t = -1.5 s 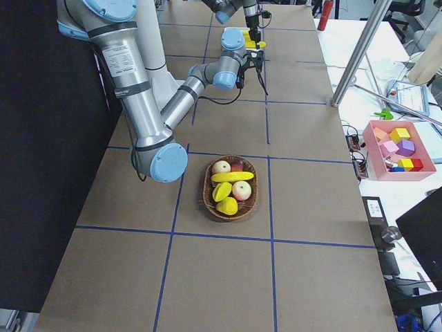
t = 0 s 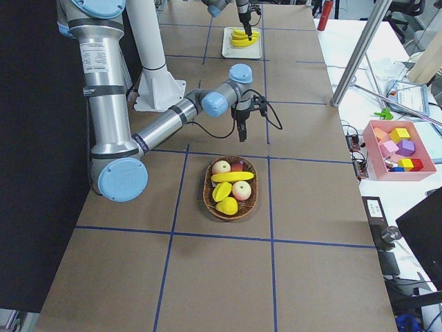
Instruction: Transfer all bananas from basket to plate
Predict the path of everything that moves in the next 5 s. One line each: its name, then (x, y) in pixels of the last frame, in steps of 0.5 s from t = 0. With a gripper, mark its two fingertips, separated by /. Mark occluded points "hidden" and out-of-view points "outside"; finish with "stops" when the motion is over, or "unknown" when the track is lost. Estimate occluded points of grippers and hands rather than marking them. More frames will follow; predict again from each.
yellow banana: (233, 176) (233, 176) (233, 176) (233, 176) (234, 174) (240, 156) (250, 122) (261, 88) (258, 82) (255, 77) (251, 72)
robot's left gripper: (246, 35)/(249, 41) (247, 35)/(250, 41) (248, 35)/(251, 41) (248, 35)/(251, 41) (248, 35)/(251, 41) (248, 35)/(251, 41) (250, 37)/(253, 43) (251, 48)/(256, 51) (253, 53)/(260, 51) (252, 61)/(260, 59) (247, 70)/(255, 68)
robot's right gripper: (239, 125)/(242, 141) (231, 146)/(234, 163) (227, 159)/(229, 177) (227, 170)/(229, 188) (227, 173)/(229, 183) (233, 164)/(234, 172) (245, 133)/(247, 140) (252, 88)/(253, 95) (246, 76)/(247, 82) (240, 72)/(241, 78) (240, 71)/(241, 77)

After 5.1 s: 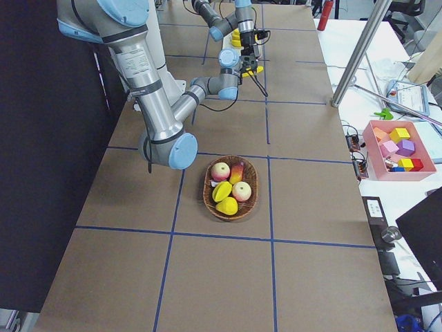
yellow banana: (251, 71) (251, 71) (251, 71) (253, 68) (254, 66) (250, 58) (244, 49) stops
robot's left gripper: (247, 71)/(255, 69) (247, 73)/(255, 72) (249, 75)/(254, 74) (250, 76)/(253, 75) (255, 72)/(257, 72) (255, 54)/(257, 55) (248, 45)/(250, 47) (246, 44)/(248, 46) (244, 41)/(248, 46) (245, 35)/(248, 43) (248, 17)/(249, 23)
robot's right gripper: (240, 71)/(241, 77) (240, 71)/(241, 77) (239, 71)/(240, 77) (238, 67)/(240, 78) (237, 62)/(239, 80) (238, 72)/(239, 90) (248, 89)/(249, 106) (256, 117)/(260, 132) (260, 150)/(268, 166) (254, 177)/(262, 196) (245, 193)/(250, 215)

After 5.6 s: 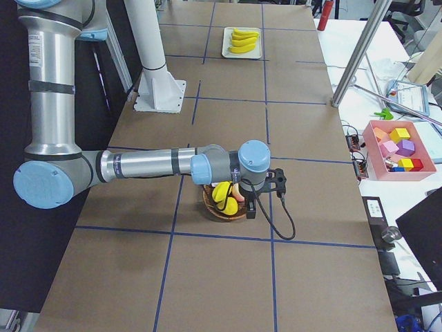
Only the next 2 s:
robot's right gripper: (248, 190)/(249, 213) (247, 197)/(247, 221) (243, 203)/(240, 228) (240, 211)/(234, 236) (240, 212)/(234, 237)

